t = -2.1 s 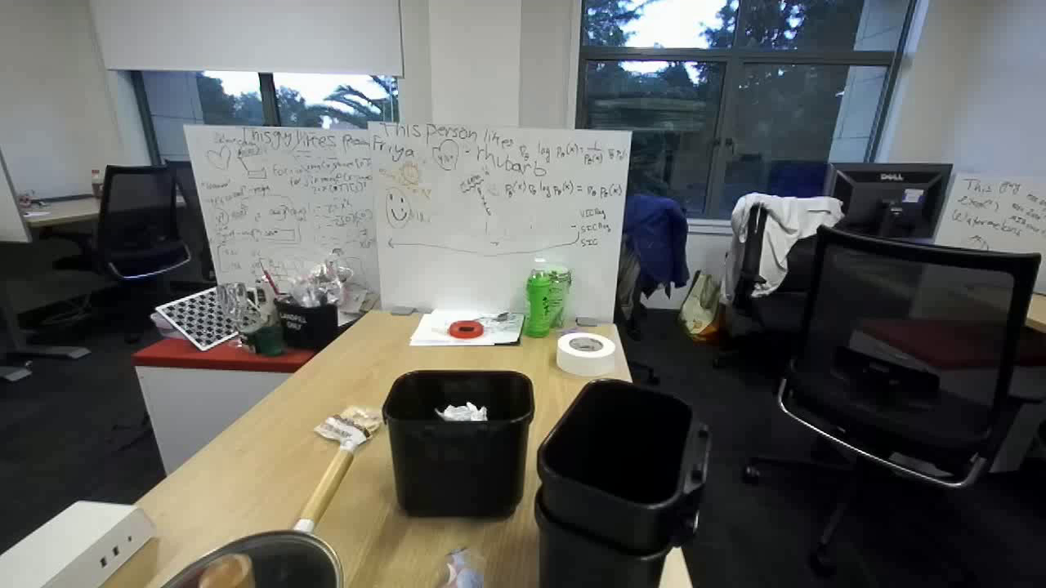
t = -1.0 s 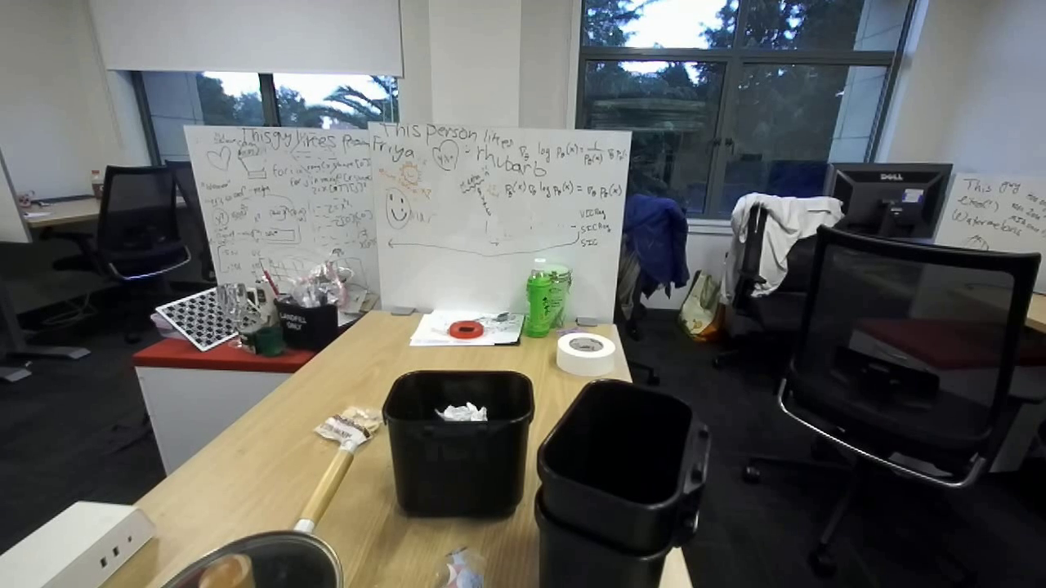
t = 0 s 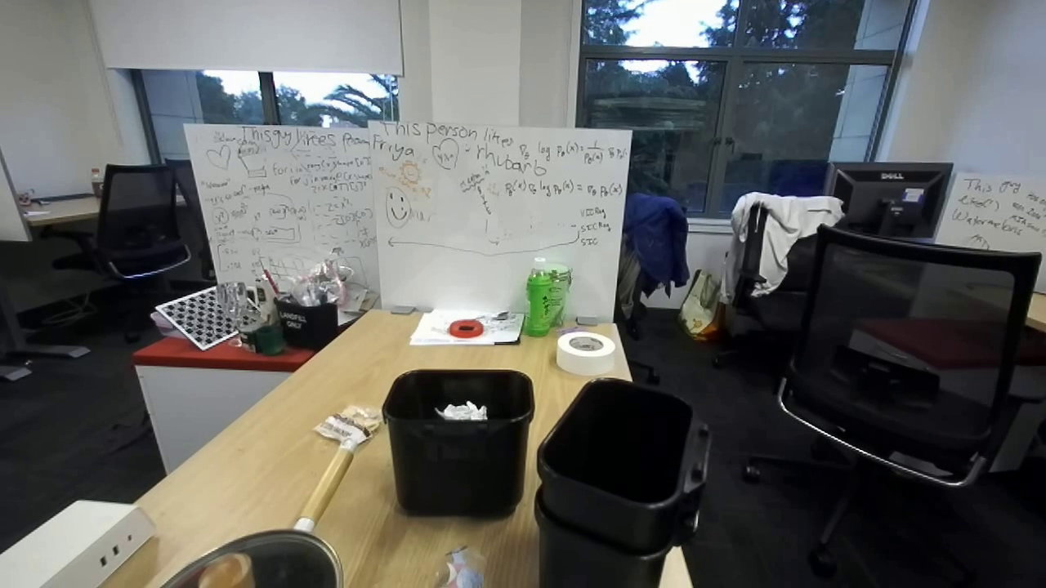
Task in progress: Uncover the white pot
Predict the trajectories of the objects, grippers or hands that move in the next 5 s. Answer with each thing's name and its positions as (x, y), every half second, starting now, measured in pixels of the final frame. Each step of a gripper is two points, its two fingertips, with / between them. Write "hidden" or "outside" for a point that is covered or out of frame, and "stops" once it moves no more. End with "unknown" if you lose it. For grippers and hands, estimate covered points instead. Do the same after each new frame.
gripper: outside outside outside/(70, 350) (5, 438)/(151, 374) (3, 437)/(149, 374) (16, 482)/(168, 418) (42, 534)/(200, 466) (63, 569)/(211, 500) (62, 568)/(210, 500) (117, 577)/(247, 521) (170, 573)/(288, 526)

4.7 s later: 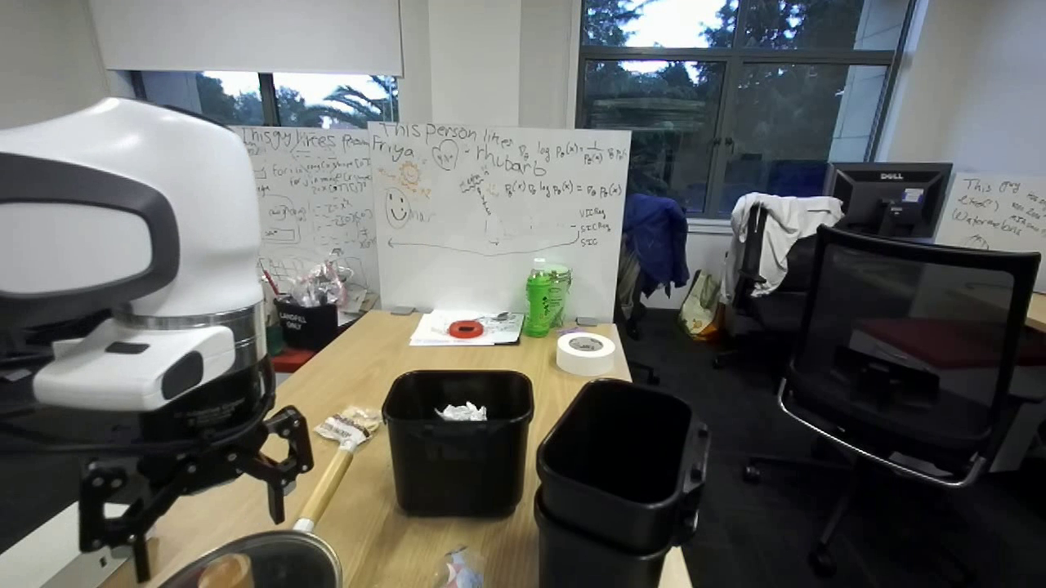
glass lid with wooden knob: (244, 586) (244, 586) (244, 586) (244, 586) (258, 584) (209, 575) (151, 565) (110, 536) (89, 485) (103, 466) (119, 455)
gripper: (147, 572)/(269, 520) (176, 577)/(295, 531) outside/(286, 572) outside/(288, 574) outside/(277, 574) outside/(264, 582) outside/(184, 564) (82, 524)/(139, 501) (65, 466)/(119, 450) (92, 436)/(138, 427) (112, 437)/(154, 430)

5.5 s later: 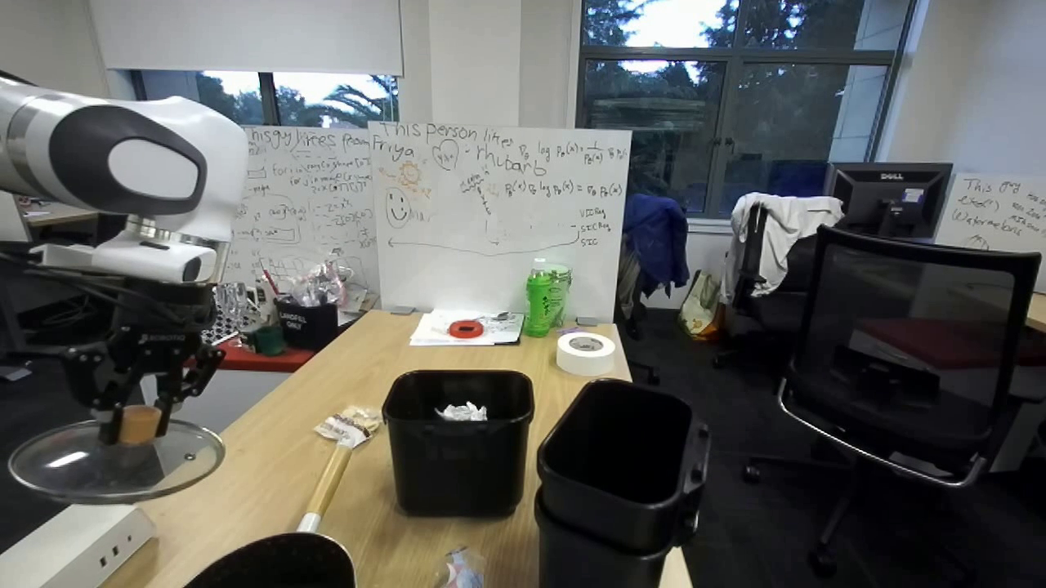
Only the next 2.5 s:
glass lid with wooden knob: (116, 459) (157, 480) (198, 501) (232, 520) (239, 528) (239, 528)
gripper: (110, 441)/(152, 433) (135, 473)/(177, 466) (200, 478)/(236, 472) (218, 506)/(253, 502) (205, 498)/(266, 491) (165, 452)/(248, 443)

